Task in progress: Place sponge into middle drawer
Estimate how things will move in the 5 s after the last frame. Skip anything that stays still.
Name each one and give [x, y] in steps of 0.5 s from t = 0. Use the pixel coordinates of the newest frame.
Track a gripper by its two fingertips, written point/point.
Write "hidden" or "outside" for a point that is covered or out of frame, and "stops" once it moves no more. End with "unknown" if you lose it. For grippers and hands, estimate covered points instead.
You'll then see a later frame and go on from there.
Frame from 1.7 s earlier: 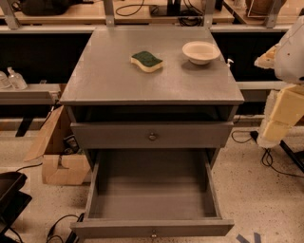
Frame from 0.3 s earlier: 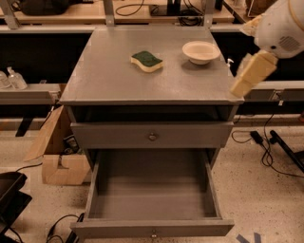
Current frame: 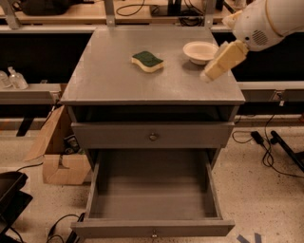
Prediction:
green and yellow sponge: [147, 61] [147, 61] [147, 61] [147, 61] [147, 61] [147, 61] [147, 61] [146, 60] [144, 55] [142, 51] [144, 47]
robot gripper: [203, 78]/[223, 21] [190, 71]/[214, 18] [177, 63]/[204, 14] [159, 63]/[185, 22] [144, 65]/[169, 31] [133, 69]/[158, 42] [132, 74]/[155, 49] [134, 74]/[154, 51] [137, 67]/[152, 47] [140, 59]/[151, 44] [145, 56]/[153, 39]

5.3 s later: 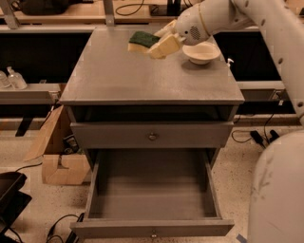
green and yellow sponge: [146, 44] [142, 51] [143, 57] [142, 59] [143, 66] [154, 109] [156, 159] [151, 174] [136, 189] [133, 196] [140, 193]
robot gripper: [149, 54]/[155, 35] [147, 62]/[146, 39] [148, 69]/[143, 45] [147, 71]/[143, 46] [148, 78]/[146, 53] [159, 123]/[157, 96] [162, 172]/[156, 143] [158, 185]/[151, 158] [142, 200]/[136, 175] [137, 206]/[136, 183] [142, 203]/[144, 184]

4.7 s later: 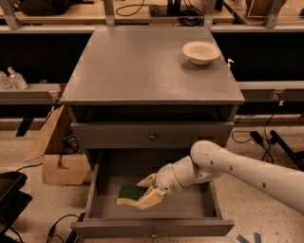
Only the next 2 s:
green and yellow sponge: [134, 196] [143, 192] [147, 188] [147, 184] [146, 182]
robot gripper: [137, 206]/[137, 185] [145, 202]/[148, 184] [148, 198]/[154, 181] [148, 194]/[156, 179] [147, 190]/[155, 176]

